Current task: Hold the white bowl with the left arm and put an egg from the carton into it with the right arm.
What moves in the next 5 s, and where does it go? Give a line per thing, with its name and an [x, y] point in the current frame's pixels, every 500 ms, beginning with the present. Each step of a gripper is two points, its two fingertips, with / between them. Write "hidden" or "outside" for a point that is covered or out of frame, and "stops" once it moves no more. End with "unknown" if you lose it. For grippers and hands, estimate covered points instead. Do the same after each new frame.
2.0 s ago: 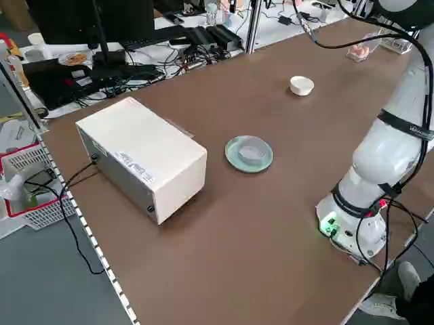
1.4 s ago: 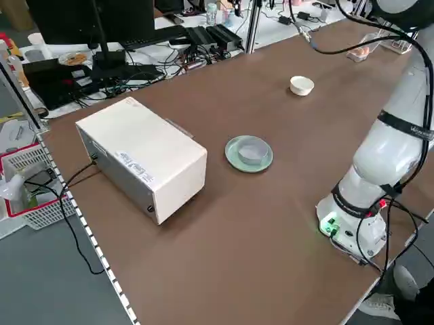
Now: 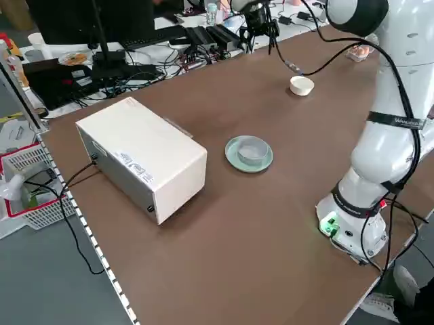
left gripper: [244, 45]/[275, 37] [253, 56]/[280, 48] [261, 68]/[284, 58] [273, 76]/[293, 66] [281, 81]/[299, 72] [285, 84]/[303, 75] [287, 85]/[303, 77] [290, 86]/[300, 81] [291, 87]/[298, 83] stops
right gripper: outside outside outside outside outside [352, 35]/[365, 43] [349, 41]/[363, 49] [349, 44]/[362, 52] [349, 45]/[361, 53] stops

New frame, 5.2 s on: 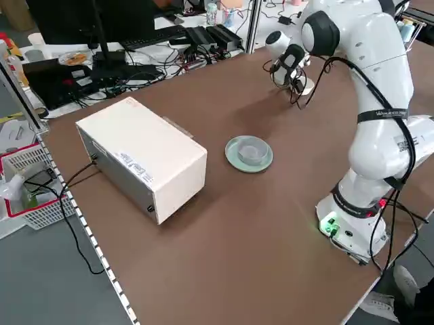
left gripper: [292, 86]/[296, 84] [292, 86]/[296, 84] [292, 86]/[296, 84] [292, 86]/[296, 84] [292, 86]/[296, 84] [292, 86]/[296, 84] [292, 86]/[296, 84] [292, 86]/[296, 84] [287, 83]/[300, 75] [273, 73]/[292, 64] [254, 60]/[276, 52]
right gripper: [352, 46]/[359, 52] [352, 43]/[359, 49] [351, 35]/[357, 41] [340, 39]/[347, 45] [330, 43]/[337, 49] [322, 50]/[329, 56] [314, 59]/[321, 65] [307, 68]/[314, 74] [319, 48]/[327, 54] outside outside

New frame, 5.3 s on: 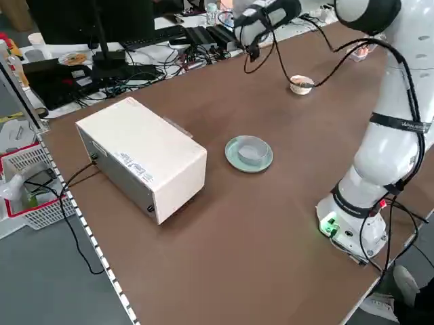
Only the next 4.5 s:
left gripper: [242, 51]/[266, 45] [229, 34]/[258, 30] [222, 22]/[253, 21] [221, 17]/[253, 17] [226, 15]/[258, 15] [230, 12]/[263, 12] [233, 13]/[266, 11] [234, 15]/[268, 11] [234, 15]/[268, 10] [231, 12]/[267, 8]

